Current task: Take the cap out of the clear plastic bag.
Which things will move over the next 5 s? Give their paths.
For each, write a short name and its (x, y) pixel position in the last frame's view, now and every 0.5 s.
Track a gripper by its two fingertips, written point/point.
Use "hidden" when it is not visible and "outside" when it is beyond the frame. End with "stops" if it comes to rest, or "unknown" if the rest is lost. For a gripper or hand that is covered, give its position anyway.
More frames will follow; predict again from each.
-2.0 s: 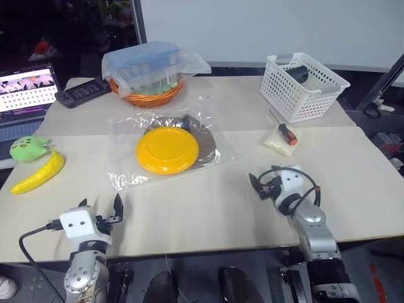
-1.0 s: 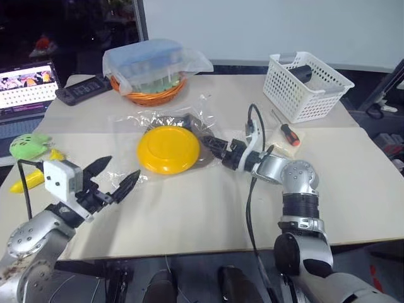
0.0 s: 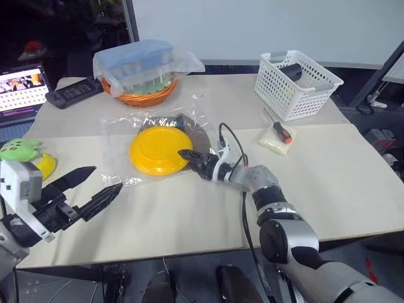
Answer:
yellow plate: (161, 150) (157, 145) (178, 114) (232, 72) (271, 111) (284, 130) (285, 131) (288, 132) (276, 129) stops
clear plastic bag: (161, 144) (160, 142) (167, 137) (170, 137) (169, 137) (169, 136) (170, 137) (173, 137) (165, 137) (164, 131) (162, 127)
brown cap with dark lining: (174, 141) (174, 140) (186, 137) (192, 137) (191, 137) (190, 137) (192, 138) (194, 137) (186, 136) (184, 133) (184, 128)
left gripper: (97, 167)/(122, 183) (97, 165)/(124, 181) (108, 167)/(135, 182) (122, 167)/(146, 182) (131, 168)/(154, 182) (133, 167)/(156, 181) (120, 162)/(144, 174) (107, 163)/(133, 174) (107, 165)/(133, 179) (106, 168)/(133, 181) (104, 171)/(131, 184)
right gripper: (177, 151)/(184, 160) (174, 146)/(178, 151) (190, 108)/(192, 111) (240, 72)/(242, 72) (274, 123)/(277, 123) (280, 149)/(286, 148) (242, 157)/(252, 138) (222, 158)/(227, 145) (193, 157)/(198, 145) (191, 152)/(193, 150) (192, 133)/(194, 132)

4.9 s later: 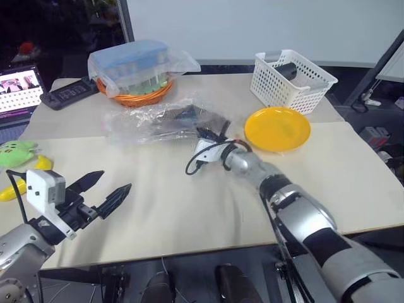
yellow plate: (276, 129) (276, 129) (276, 129) (281, 131) (286, 129) (290, 129) stops
clear plastic bag: (167, 121) (133, 161) (158, 164) (165, 166) (168, 164) (169, 163) (166, 165) (164, 166) (163, 167) (163, 162) (164, 160)
brown cap with dark lining: (189, 122) (152, 158) (159, 157) (165, 157) (168, 156) (169, 155) (169, 155) (169, 155) (169, 155) (168, 150) (169, 149)
left gripper: (104, 171)/(131, 184) (104, 170)/(132, 183) (109, 167)/(136, 182) (121, 174)/(142, 198) (128, 155)/(145, 182) (140, 156)/(156, 181) (143, 158)/(159, 183) (148, 154)/(162, 180) stops
right gripper: (196, 129)/(198, 128) (168, 153)/(169, 155) (204, 113)/(210, 129) (227, 137)/(236, 121) (235, 176)/(239, 149) (209, 185)/(215, 157) (210, 193)/(216, 165) (209, 199)/(214, 172) (205, 201)/(212, 174) (201, 177)/(206, 161) (196, 170)/(197, 167)

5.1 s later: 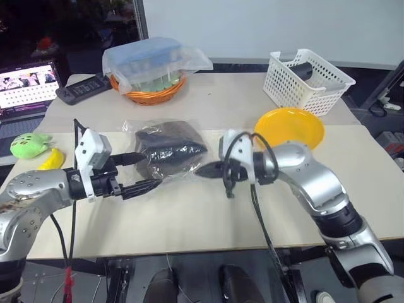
clear plastic bag: (165, 160) (161, 158) (155, 156) (157, 153) (158, 153) (163, 149) (170, 145) (182, 143) (177, 141) stops
brown cap with dark lining: (170, 150) (165, 146) (161, 143) (162, 141) (161, 141) (160, 138) (168, 135) (184, 134) (181, 133) (179, 133) (178, 133)
left gripper: (146, 156)/(162, 181) (142, 154)/(160, 176) (160, 116)/(175, 134) (177, 140)/(179, 142) (187, 153)/(188, 155) (186, 175)/(188, 177) (161, 176)/(163, 178) (101, 162)/(104, 163) (124, 156)/(126, 158) (156, 154)/(157, 156) (169, 172)/(170, 174)
right gripper: (194, 173)/(196, 171) (194, 160)/(196, 158) (188, 158)/(189, 157) (192, 153)/(193, 151) (189, 151)/(190, 150) (190, 135)/(191, 133) (198, 127)/(200, 125) (215, 139)/(216, 137) (205, 143)/(207, 141) (198, 145)/(200, 144) (198, 138)/(199, 136)

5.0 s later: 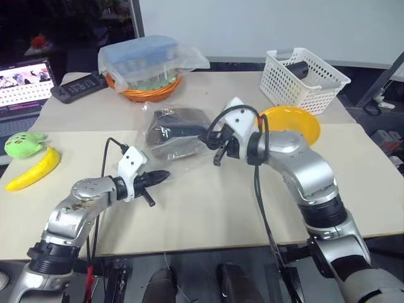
yellow plate: (288, 129) (288, 129) (288, 129) (288, 129) (288, 129) (289, 131) (294, 133) (294, 133) (294, 133) (296, 133) (293, 132)
clear plastic bag: (176, 140) (170, 138) (170, 136) (171, 137) (174, 137) (177, 137) (184, 137) (183, 145) (173, 144) (178, 139) (170, 133)
brown cap with dark lining: (178, 133) (176, 130) (175, 129) (176, 129) (177, 129) (180, 130) (191, 130) (193, 138) (179, 137) (184, 132) (169, 135)
left gripper: (169, 172)/(170, 174) (150, 169)/(151, 170) (151, 162)/(153, 163) (158, 142)/(162, 146) (163, 138)/(167, 144) (165, 140)/(169, 146) (175, 137)/(177, 141) (176, 148)/(178, 151) (153, 149)/(155, 151) (160, 134)/(163, 136) (140, 151)/(143, 154)
right gripper: (198, 138)/(199, 136) (182, 122)/(183, 120) (186, 122)/(187, 121) (188, 124)/(189, 122) (188, 127)/(189, 125) (188, 131)/(189, 129) (187, 132)/(189, 130) (187, 135)/(188, 133) (188, 155)/(189, 153) (185, 161)/(186, 159) (191, 143)/(192, 141)

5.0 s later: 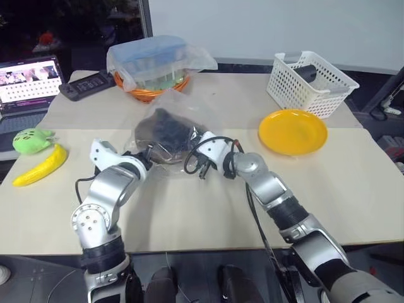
clear plastic bag: (170, 133) (168, 127) (172, 128) (176, 128) (177, 128) (177, 131) (175, 135) (173, 140) (174, 140) (176, 139) (179, 139)
brown cap with dark lining: (169, 135) (169, 154) (177, 161) (174, 182) (183, 86) (134, 29) (138, 77) (141, 126) (141, 137) (142, 137) (145, 137)
left gripper: (140, 151)/(143, 154) (148, 169)/(150, 171) (159, 165)/(161, 169) (151, 179)/(151, 182) (113, 81)/(115, 87) (72, 21)/(75, 27) (86, 73)/(89, 78) (100, 125)/(103, 129) (99, 150)/(124, 158) (104, 157)/(131, 165) (78, 172)/(112, 167)
right gripper: (191, 143)/(192, 141) (186, 140)/(187, 138) (186, 140)/(187, 138) (194, 142)/(196, 140) (196, 149)/(197, 147) (198, 158)/(200, 156) (197, 160)/(199, 158) (196, 163)/(198, 161) (201, 167)/(207, 153) (227, 167)/(239, 151) (252, 155)/(274, 152)

